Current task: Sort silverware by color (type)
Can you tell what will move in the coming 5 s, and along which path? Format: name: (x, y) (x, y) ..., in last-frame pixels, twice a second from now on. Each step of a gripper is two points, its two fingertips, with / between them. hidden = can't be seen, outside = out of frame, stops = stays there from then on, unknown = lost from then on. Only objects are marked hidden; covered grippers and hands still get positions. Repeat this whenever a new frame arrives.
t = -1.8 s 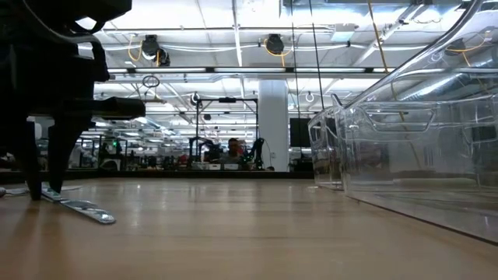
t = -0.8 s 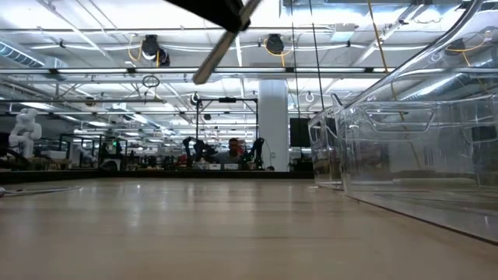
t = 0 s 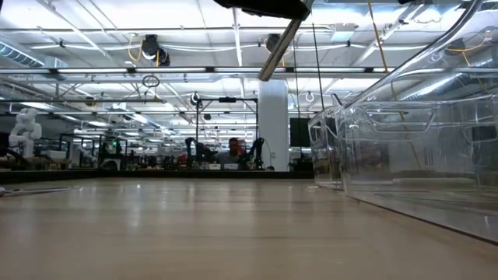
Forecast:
robot's left gripper: (304, 17)/(303, 16) outside outside outside outside outside outside outside outside outside outside
robot's right gripper: (399, 14)/(391, 16) outside outside outside outside outside outside outside outside outside outside

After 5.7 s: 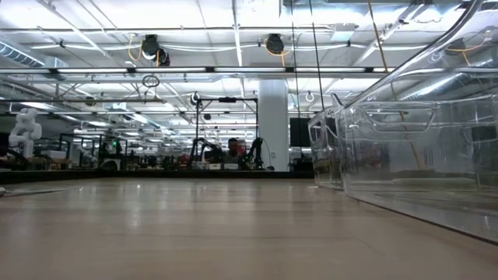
silver table knife: hidden hidden hidden hidden hidden (444, 51) (449, 58) (442, 119) (442, 124) (442, 130) (443, 161)
robot's left gripper: outside (250, 69)/(253, 70) (217, 42)/(216, 38) (194, 44)/(191, 38) (183, 42)/(179, 36) stops
robot's right gripper: outside outside outside outside outside outside outside outside outside (421, 88)/(421, 105) (392, 150)/(393, 160)

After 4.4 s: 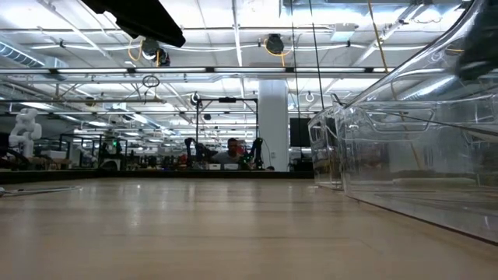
silver table knife: (442, 124) (443, 154) (444, 185) (444, 196) stops
silver table knife: (28, 191) (28, 191) (28, 191) (28, 191) (28, 191) (28, 191) (28, 191) (31, 191) (51, 190) (74, 175) (70, 103)
robot's left gripper: (184, 43)/(180, 37) (184, 43)/(181, 37) (181, 47)/(177, 42) (169, 63)/(165, 59) (94, 109)/(90, 110) (35, 133)/(33, 133) (9, 167)/(13, 172) outside outside outside outside
robot's right gripper: (449, 85)/(446, 104) (394, 134)/(394, 146) (406, 156)/(410, 163) (386, 32)/(385, 48) (378, 3)/(374, 19) (372, 11)/(367, 24) (380, 27)/(374, 35) (377, 36)/(371, 43) (349, 34)/(346, 41) (244, 50)/(247, 57) (187, 94)/(191, 101)

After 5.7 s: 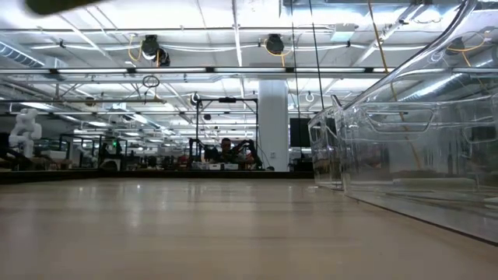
silver table knife: (64, 3) hidden hidden hidden hidden hidden hidden hidden hidden (409, 99) (419, 132)
robot's left gripper: (127, 2)/(125, 0) outside outside outside outside outside outside outside outside stops
robot's right gripper: outside outside outside outside outside outside outside (389, 37)/(389, 38) (411, 71)/(410, 71) (458, 117)/(456, 116) (468, 142)/(466, 141)

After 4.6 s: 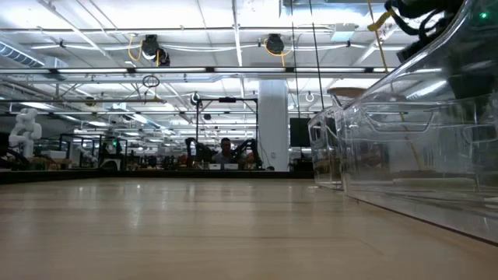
silver table knife: (409, 99) (421, 141) (433, 178) (436, 192) stops
robot's left gripper: outside outside outside outside outside (222, 2)/(222, 2) (252, 37)/(252, 37) (223, 77)/(223, 77) (204, 92)/(204, 92) (157, 88)/(157, 88) (157, 67)/(157, 67)
robot's right gripper: (465, 126)/(463, 125) (469, 143)/(467, 141) (468, 144)/(462, 139) (403, 94)/(400, 91) (391, 38)/(389, 37) (398, 96)/(398, 95) (414, 84)/(414, 84) (420, 79)/(419, 79) (426, 63)/(426, 63) (424, 72)/(424, 72) (427, 76)/(427, 76)

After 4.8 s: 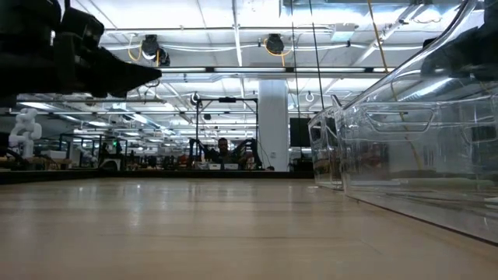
robot's left gripper: (159, 74)/(159, 74) (142, 63)/(142, 63) (123, 77)/(123, 77) (109, 65)/(109, 65) (110, 69)/(110, 69) (107, 67)/(107, 67) (110, 70)/(110, 70) (110, 70)/(110, 70) (109, 68)/(109, 68) (113, 64)/(113, 64) (114, 66)/(114, 66)
robot's right gripper: (426, 77)/(426, 77) (431, 75)/(430, 75) (429, 58)/(429, 58) (419, 63)/(419, 63) (410, 67)/(410, 67) (403, 74)/(403, 74) (398, 77)/(398, 77) (397, 86)/(397, 86) (395, 83)/(394, 83) (390, 86)/(390, 86) (390, 86)/(390, 86)

